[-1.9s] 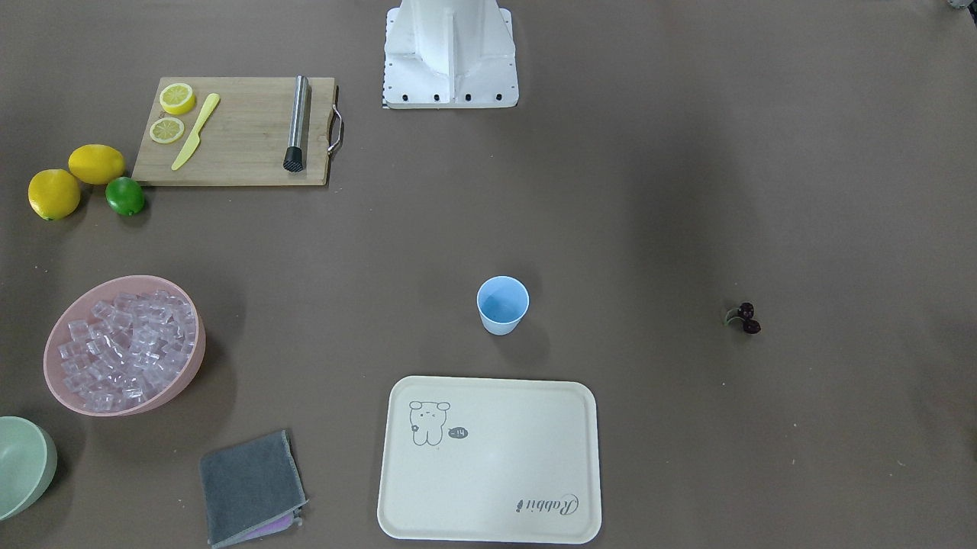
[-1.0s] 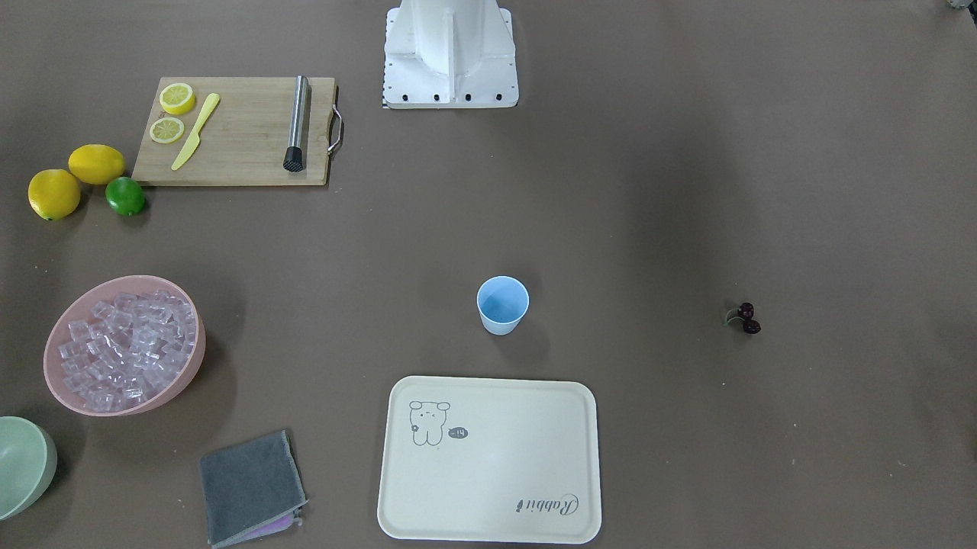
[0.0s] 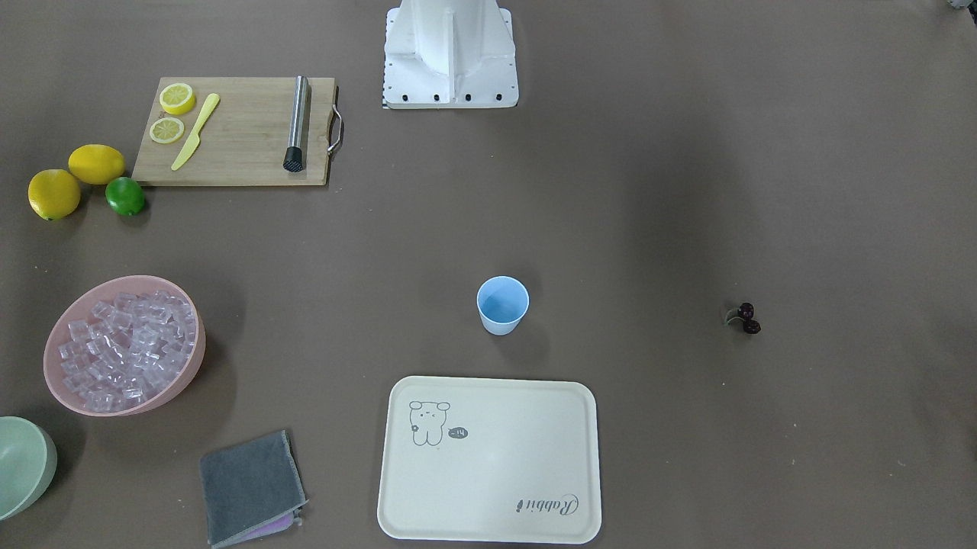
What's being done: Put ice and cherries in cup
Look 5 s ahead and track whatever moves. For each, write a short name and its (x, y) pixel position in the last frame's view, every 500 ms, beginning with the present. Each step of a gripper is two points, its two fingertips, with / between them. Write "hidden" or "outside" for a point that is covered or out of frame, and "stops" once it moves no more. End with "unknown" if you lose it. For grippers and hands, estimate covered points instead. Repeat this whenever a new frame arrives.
clear ice cube: (133, 345) (133, 345) (133, 345) (133, 345) (133, 345) (133, 345) (133, 345) (132, 345) (125, 349) (220, 335) (306, 326)
robot's right gripper: outside outside (71, 310)/(4, 348) (145, 328)/(82, 365) (152, 337)/(98, 370) (153, 337)/(107, 363) (151, 340)/(123, 355) (152, 340)/(136, 348) (147, 346)/(130, 353) (205, 338)/(187, 343) (379, 301)/(361, 303)

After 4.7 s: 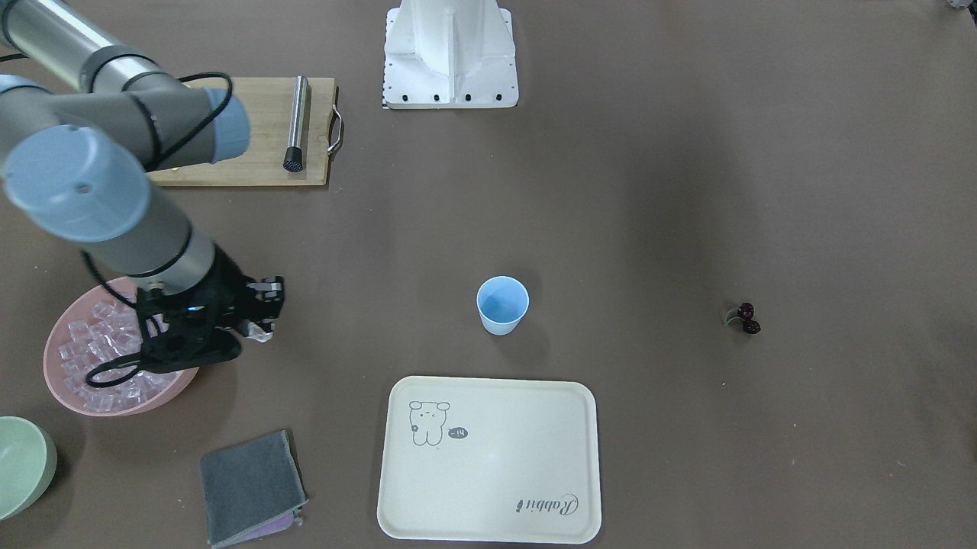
clear ice cube: (256, 329) (336, 323) (416, 317) (496, 311) stops
clear ice cube: hidden hidden hidden (150, 314) (150, 314) (150, 314) (150, 314) (150, 314) (150, 314) (150, 314) (172, 313)
robot's right gripper: (270, 326)/(252, 330) (433, 287)/(417, 287) (502, 273)/(485, 272) (513, 274)/(481, 274) (405, 274)/(343, 281) (207, 287)/(140, 302) (159, 293)/(98, 306) (163, 302)/(108, 311) (172, 305)/(118, 312) (173, 316)/(129, 323) (178, 315)/(146, 321)

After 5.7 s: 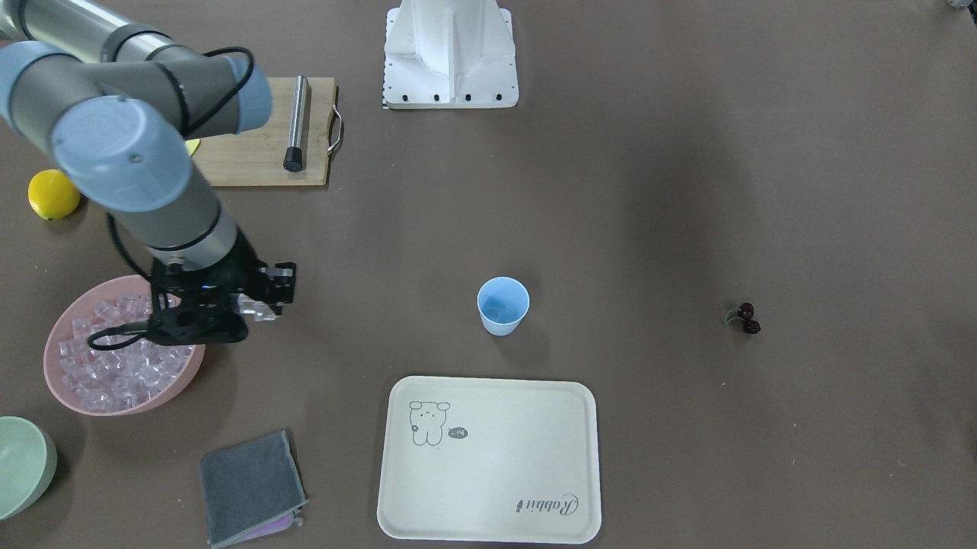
clear ice cube: (255, 308) (383, 300) (502, 293) (501, 298) (498, 303) stops
robot's left gripper: outside outside outside outside outside outside (965, 254)/(904, 249) (847, 286)/(787, 283) (769, 302)/(717, 300) (759, 315)/(718, 312) (747, 317)/(735, 316)
robot's right gripper: (283, 309)/(247, 311) (463, 291)/(431, 288) (526, 285)/(496, 284) (524, 290)/(494, 290) (523, 291)/(480, 291) (458, 305)/(395, 309) (206, 352)/(133, 368) outside outside stops

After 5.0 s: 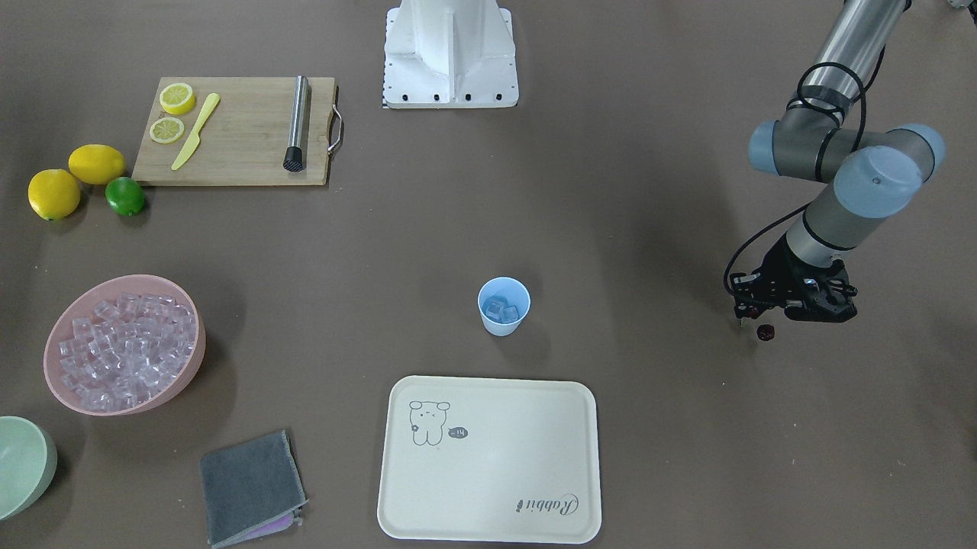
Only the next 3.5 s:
pair of dark cherries: (759, 323) (674, 326) (601, 322) (549, 304) (505, 292) (504, 316) stops
robot's left gripper: (748, 316)/(736, 316) (701, 337)/(688, 336) (556, 308)/(543, 309) (501, 281)/(489, 282) (503, 278)/(479, 279) (599, 288)/(542, 291) (882, 296)/(824, 295) outside

